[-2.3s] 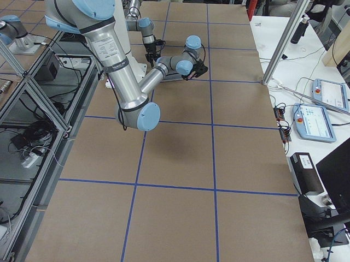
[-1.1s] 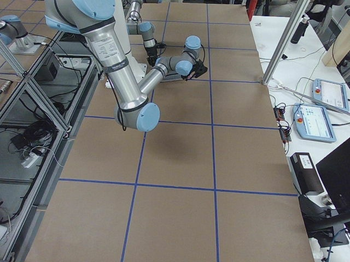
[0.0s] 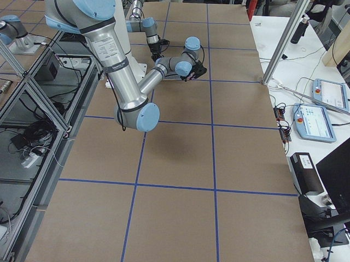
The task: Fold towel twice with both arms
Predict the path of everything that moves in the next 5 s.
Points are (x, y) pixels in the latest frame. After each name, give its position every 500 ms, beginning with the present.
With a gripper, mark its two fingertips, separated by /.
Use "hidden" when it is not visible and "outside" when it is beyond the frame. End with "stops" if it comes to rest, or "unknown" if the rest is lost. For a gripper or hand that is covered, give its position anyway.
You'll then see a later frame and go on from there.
grey and pink towel: (172, 71) (176, 71) (180, 72) (181, 72) (182, 72) (185, 72) (187, 73) (189, 73) stops
robot's left gripper: (160, 69)/(160, 69) (166, 66)/(166, 66) (170, 64)/(170, 64) (172, 63)/(172, 63) (173, 63)/(173, 63) (178, 65)/(178, 65) (190, 68)/(190, 68) (198, 69)/(198, 69) (201, 69)/(204, 69) (201, 64)/(209, 65) (196, 65)/(204, 67)
robot's right gripper: (196, 74)/(186, 80) (196, 74)/(186, 81) (197, 74)/(186, 81) (197, 73)/(186, 80) (198, 73)/(187, 79) (203, 78)/(193, 85) (205, 83)/(195, 91) (206, 84)/(195, 92) (206, 84)/(196, 92) (207, 83)/(197, 91) (209, 80)/(200, 88)

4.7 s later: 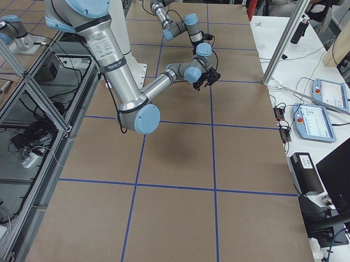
robot's left gripper: (200, 63)/(208, 65) (194, 68)/(202, 69) (194, 69)/(201, 71) (193, 69)/(200, 72) (190, 68)/(197, 70) (188, 64)/(195, 66) (191, 58)/(199, 60) (193, 48)/(200, 51) (194, 46)/(200, 48) stops
robot's right gripper: (208, 82)/(198, 90) (210, 79)/(200, 87) (211, 80)/(201, 88) (211, 80)/(201, 88) (211, 80)/(201, 88) (211, 80)/(201, 88) (210, 77)/(200, 85) (208, 71)/(199, 80) (205, 68)/(199, 78) (203, 68)/(199, 77) (201, 70)/(200, 78)

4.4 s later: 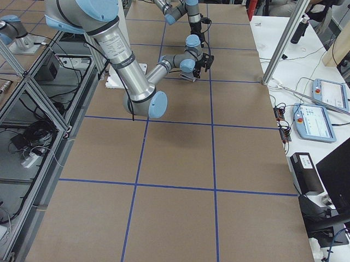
robot's right gripper: (204, 67)/(199, 77) (201, 70)/(200, 78) (201, 72)/(201, 78) (201, 73)/(202, 78) (199, 74)/(200, 78) (199, 74)/(200, 77) (199, 76)/(199, 76) (198, 73)/(198, 73) stops

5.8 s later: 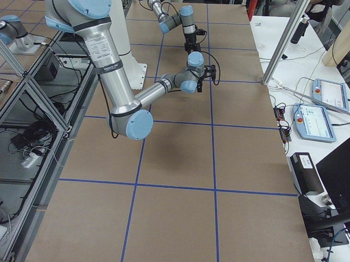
robot's left gripper: (190, 57)/(197, 59) (191, 67)/(198, 69) (193, 71)/(200, 74) (195, 70)/(202, 73) (198, 68)/(205, 71) (204, 56)/(211, 58) (204, 42)/(210, 45) (203, 26)/(205, 32) (202, 12)/(201, 18) (203, 2)/(202, 7) outside/(203, 2)
robot's right gripper: (200, 77)/(200, 89) (206, 90)/(204, 103) (207, 93)/(206, 106) (207, 93)/(206, 106) (207, 94)/(206, 107) (212, 96)/(209, 109) (218, 103)/(215, 116) (221, 112)/(219, 126) (218, 129)/(220, 143) (217, 133)/(220, 149) (218, 132)/(221, 148)

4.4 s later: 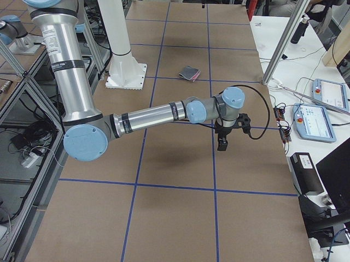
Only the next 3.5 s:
robot's left gripper: (203, 3)/(202, 8) outside/(203, 2) outside/(204, 1) outside/(205, 0) stops
robot's right gripper: (217, 133)/(219, 149) (218, 132)/(221, 148) (216, 136)/(219, 152) (216, 142)/(218, 158) (217, 143)/(218, 159) (217, 140)/(218, 157) (213, 139)/(214, 156) (213, 139)/(214, 156)

